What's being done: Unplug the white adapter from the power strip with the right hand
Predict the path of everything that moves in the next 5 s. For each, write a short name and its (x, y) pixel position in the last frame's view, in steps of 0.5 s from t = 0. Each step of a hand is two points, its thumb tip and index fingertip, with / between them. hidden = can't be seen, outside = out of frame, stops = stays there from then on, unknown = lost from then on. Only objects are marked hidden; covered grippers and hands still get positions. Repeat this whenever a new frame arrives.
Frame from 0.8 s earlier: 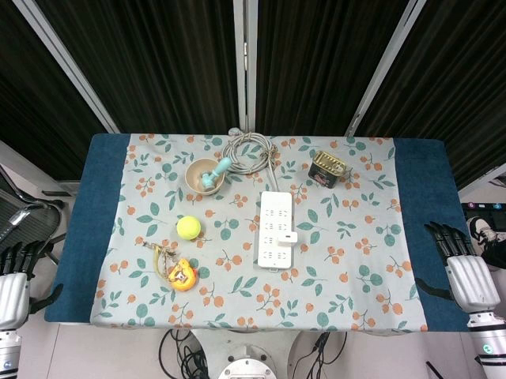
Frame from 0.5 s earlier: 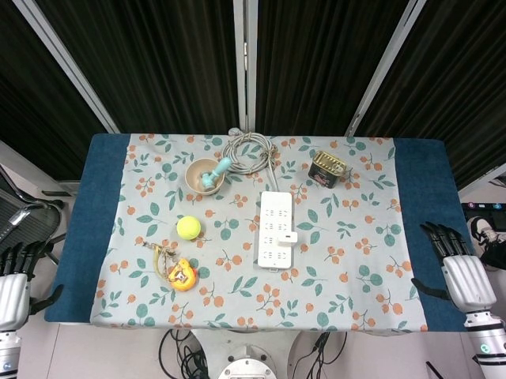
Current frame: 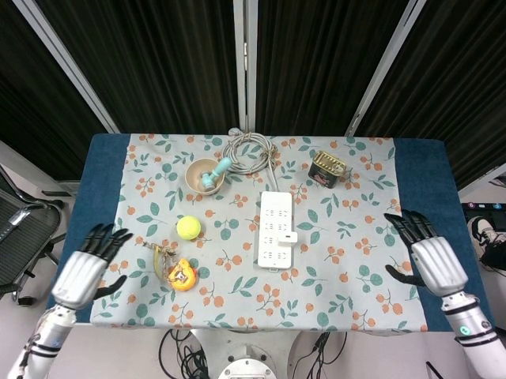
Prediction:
white adapter: (288, 238) (288, 238) (288, 238) hidden hidden hidden hidden hidden (308, 231) (324, 226) (325, 218)
left robot hand: (125, 276)/(132, 234) (191, 285)/(210, 252) (241, 291)/(268, 266) (247, 291)/(274, 266) (250, 291)/(277, 267) (251, 289)/(278, 266) (251, 287)/(278, 265) (250, 286)/(278, 263) (242, 278)/(267, 252) (210, 259)/(230, 226) (148, 241)/(156, 202)
right robot hand: (387, 267)/(385, 214) (336, 260)/(322, 214) (295, 255)/(272, 215) (288, 253)/(269, 221) (286, 249)/(273, 226) (285, 247)/(274, 227) (288, 246)/(279, 227) (295, 243)/(287, 225) (312, 239)/(305, 221) (328, 234)/(319, 210) (340, 230)/(328, 192)

